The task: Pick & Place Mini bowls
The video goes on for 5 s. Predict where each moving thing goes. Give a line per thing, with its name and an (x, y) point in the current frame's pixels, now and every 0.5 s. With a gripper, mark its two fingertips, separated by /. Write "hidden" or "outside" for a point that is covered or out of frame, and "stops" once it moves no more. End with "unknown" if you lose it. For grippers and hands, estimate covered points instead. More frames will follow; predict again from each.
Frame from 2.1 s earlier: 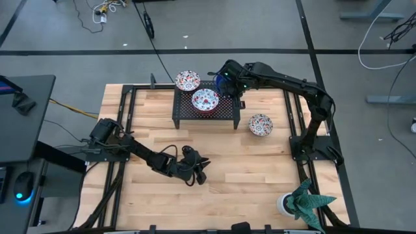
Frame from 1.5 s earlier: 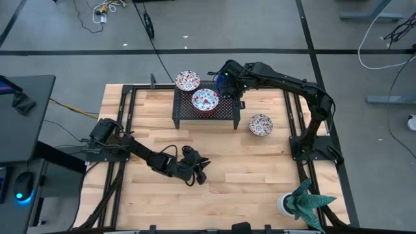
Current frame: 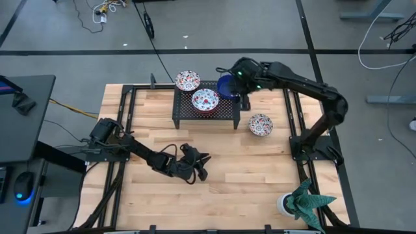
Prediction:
floral patterned mini bowl: (261, 125) (261, 125) (261, 125) (261, 125) (261, 125) (255, 131) (239, 146) (224, 161) (214, 169) (210, 167) (207, 164)
robot's left gripper: (209, 154)/(211, 157) (214, 144)/(215, 145) (223, 139)/(224, 140) (222, 139)/(223, 141) (222, 140)/(222, 141) (223, 143)/(223, 145) (221, 160)/(222, 168) (212, 164)/(215, 172) (194, 161)/(200, 167) (192, 159)/(197, 164) (194, 158)/(196, 160)
robot's right gripper: (232, 98)/(231, 87) (252, 119)/(252, 111) (265, 135)/(266, 130) (254, 137)/(257, 129) (253, 134)/(257, 128) (255, 136)/(256, 132) (249, 161)/(249, 160) (234, 183)/(234, 182) (211, 181)/(211, 181) (208, 176)/(208, 175) (206, 176)/(206, 176)

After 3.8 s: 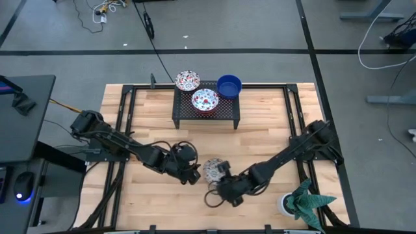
floral patterned mini bowl: (215, 170) (212, 168) (208, 165) (205, 163) (203, 166) (200, 169) (198, 169) (198, 160) (195, 134) (187, 97) (186, 79)
robot's left gripper: (197, 158)/(201, 164) (193, 160)/(199, 167) (193, 159)/(196, 161) (194, 159)/(196, 160) (192, 159)/(192, 159) (191, 159)/(191, 159) (190, 160)/(190, 161) (191, 154)/(191, 154) (186, 125)/(186, 125) (170, 84)/(171, 84) (178, 73)/(178, 73)
robot's right gripper: (219, 184)/(219, 183) (208, 175)/(208, 175) (207, 176)/(207, 176) (206, 177)/(205, 176) (200, 180)/(199, 177) (207, 182)/(206, 179) (242, 168)/(243, 168) (248, 159)/(248, 159) (229, 146)/(229, 146) (220, 136)/(220, 136) (218, 133)/(218, 133)

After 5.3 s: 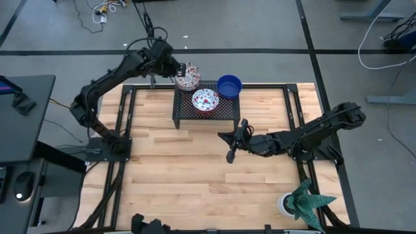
robot's left gripper: (177, 72)/(178, 72) (177, 73)/(177, 73) (178, 75)/(178, 75) (178, 76)/(179, 76) (177, 78)/(178, 78) (176, 78)/(180, 78) (175, 73)/(180, 73) (179, 75)/(179, 75) (171, 99)/(171, 100) (173, 134)/(173, 134) (172, 139)/(172, 139)
robot's right gripper: (218, 134)/(218, 134) (218, 134)/(218, 134) (218, 135)/(218, 135) (218, 135)/(218, 135) (218, 135)/(218, 135) (218, 135)/(218, 135) (218, 136)/(218, 136) (220, 142)/(220, 142) (230, 159)/(230, 159) (255, 165)/(255, 165) (269, 151)/(269, 151)

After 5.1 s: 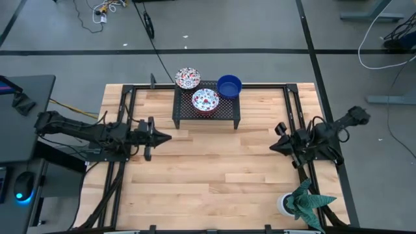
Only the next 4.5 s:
robot's left gripper: (172, 138)/(172, 138) (172, 136)/(172, 137) (172, 136)/(172, 137) (172, 136)/(172, 137) (172, 134)/(172, 134) (168, 137)/(168, 137) (159, 137)/(159, 137) (158, 143)/(158, 143) (162, 131)/(162, 132) (163, 146)/(163, 146)
robot's right gripper: (270, 148)/(270, 148) (265, 138)/(265, 138) (261, 140)/(261, 140) stops

